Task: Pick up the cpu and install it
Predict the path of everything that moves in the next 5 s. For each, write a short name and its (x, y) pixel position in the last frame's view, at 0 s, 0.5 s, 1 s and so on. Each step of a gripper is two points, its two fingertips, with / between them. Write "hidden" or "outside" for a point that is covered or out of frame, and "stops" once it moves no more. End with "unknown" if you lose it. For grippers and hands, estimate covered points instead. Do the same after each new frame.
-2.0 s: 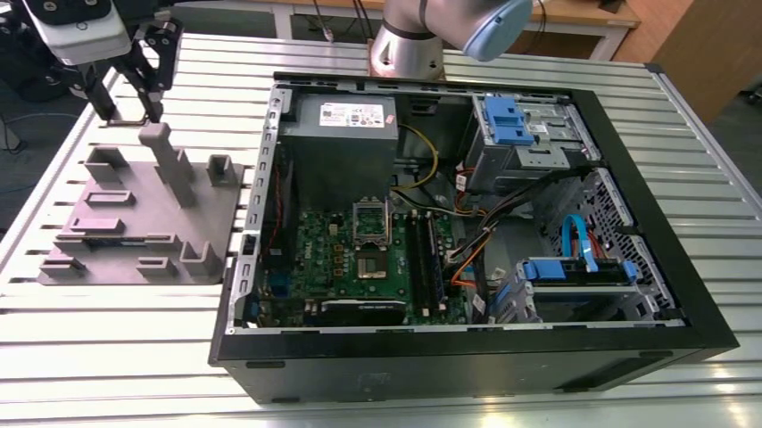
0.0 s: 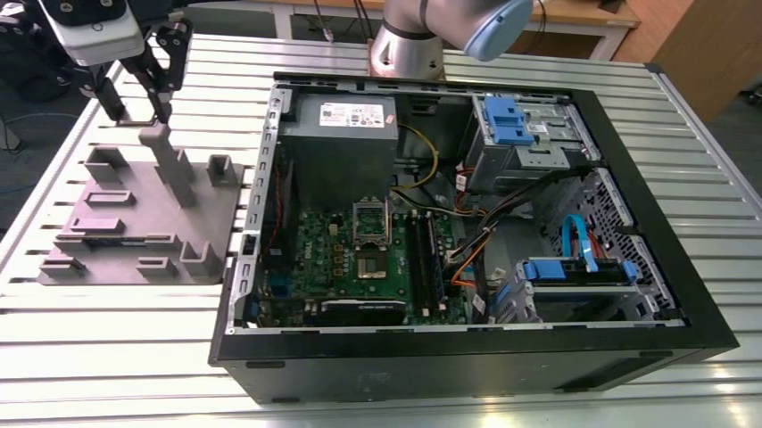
square silver CPU chip: (137, 112) (139, 112) (141, 112) (142, 112) (144, 112) (146, 112) (147, 112) (149, 112) (150, 112) stops
gripper: (167, 124)/(127, 123) (168, 124)/(128, 123) (172, 124)/(131, 123) (173, 124)/(132, 123) (174, 124)/(134, 123) (176, 124)/(136, 123) (178, 124)/(137, 123) (179, 124)/(138, 123) (179, 124)/(139, 123) stops

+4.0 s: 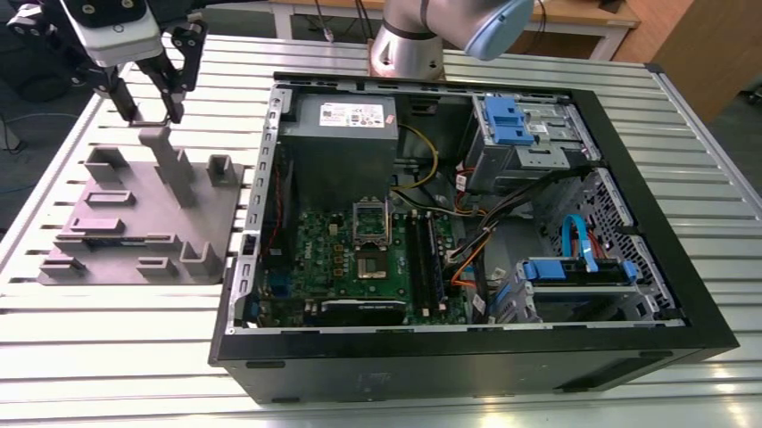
square silver CPU chip: (150, 112) (153, 112) (155, 112) (158, 112) (161, 112) (164, 113) (167, 114) (168, 114) stops
gripper: (179, 124)/(139, 123) (181, 124)/(140, 123) (185, 124)/(145, 123) (188, 124)/(147, 123) (189, 125)/(149, 124) (193, 126)/(153, 125) (197, 126)/(156, 125) (198, 126)/(158, 125) stops

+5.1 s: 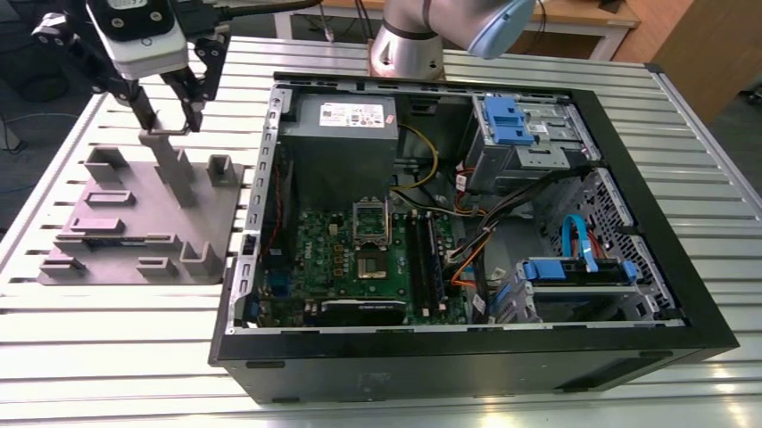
square silver CPU chip: (169, 120) (178, 121) (187, 121) (195, 122) (204, 123) (213, 123) (222, 124) (233, 124) (243, 124) (248, 124) (252, 124)
gripper: (197, 132)/(157, 131) (205, 132)/(165, 131) (214, 133)/(174, 131) (223, 133)/(183, 131) (231, 133)/(192, 132) (240, 133)/(201, 132) (249, 134)/(210, 132) (258, 134)/(219, 132) (267, 134)/(228, 132) (276, 134)/(237, 132) (278, 134)/(239, 132)

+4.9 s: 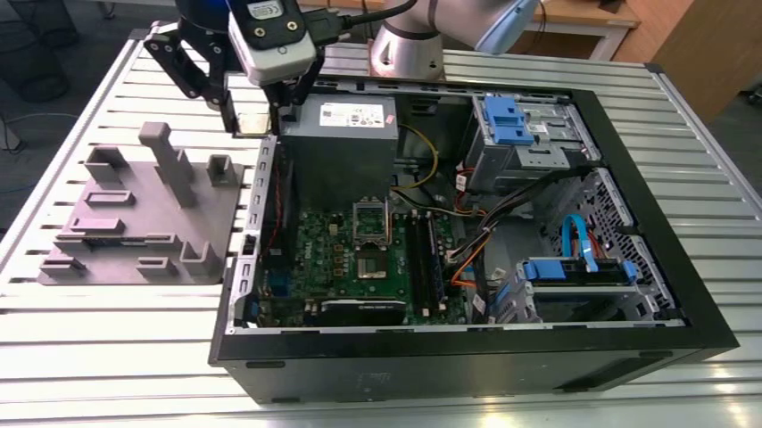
square silver CPU chip: (252, 124) (253, 124) (253, 124) (254, 124) (263, 124) (282, 126) (298, 128) (309, 129) (321, 132) (333, 136) (340, 137)
gripper: (277, 134)/(239, 132) (278, 134)/(239, 132) (278, 134)/(239, 132) (278, 134)/(239, 132) (285, 134)/(247, 133) (303, 135)/(265, 133) (323, 136)/(286, 134) (331, 137)/(294, 136) (341, 139)/(304, 138) (353, 142)/(316, 140) (363, 143)/(327, 142)

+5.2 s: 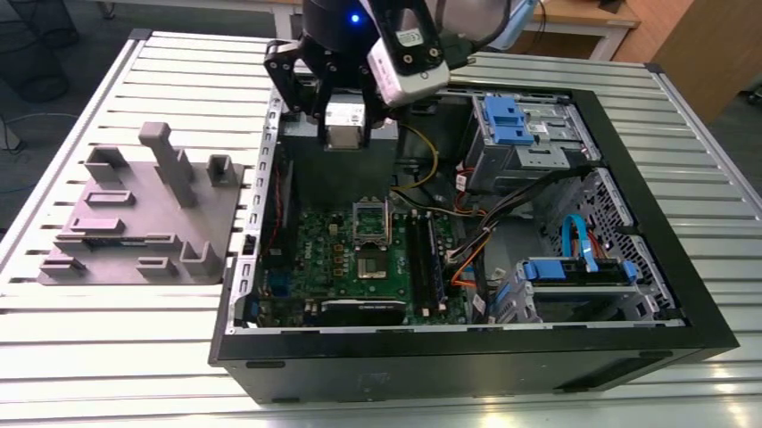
square silver CPU chip: (343, 138) (348, 142) (356, 144) (367, 146) (373, 148) (376, 151) (379, 152) (380, 152) (380, 153) (380, 156) (379, 163)
gripper: (364, 144)/(328, 142) (366, 149)/(329, 147) (375, 151)/(338, 149) (386, 152)/(350, 150) (395, 154)/(359, 152) (397, 158)/(361, 156) (399, 159)/(363, 157) (400, 159)/(364, 157) (400, 159)/(364, 157) (399, 162)/(364, 159) (398, 167)/(363, 166)

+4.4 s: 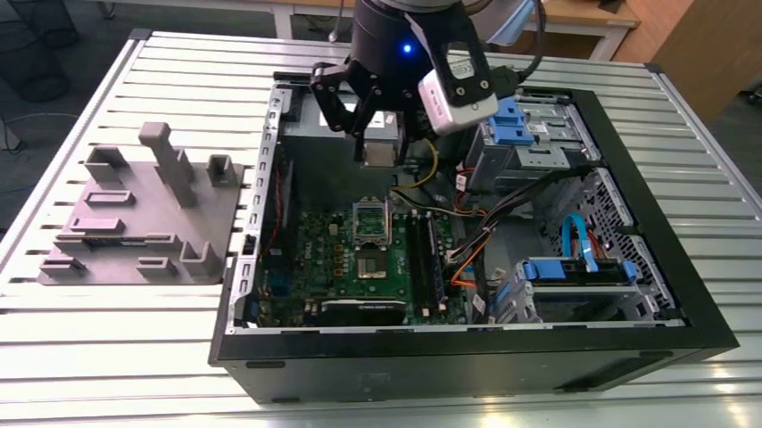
square silver CPU chip: (380, 155) (379, 161) (378, 168) (377, 175) (376, 182) (376, 187) (375, 192) (375, 197) (375, 202) (375, 206) (375, 211)
gripper: (400, 161)/(364, 158) (399, 166)/(363, 164) (398, 173)/(363, 171) (397, 179)/(363, 178) (397, 187)/(363, 186) (396, 192)/(363, 192) (395, 198)/(362, 197) (395, 202)/(362, 202) (394, 207)/(362, 206) (394, 212)/(362, 211) (394, 215)/(363, 214)

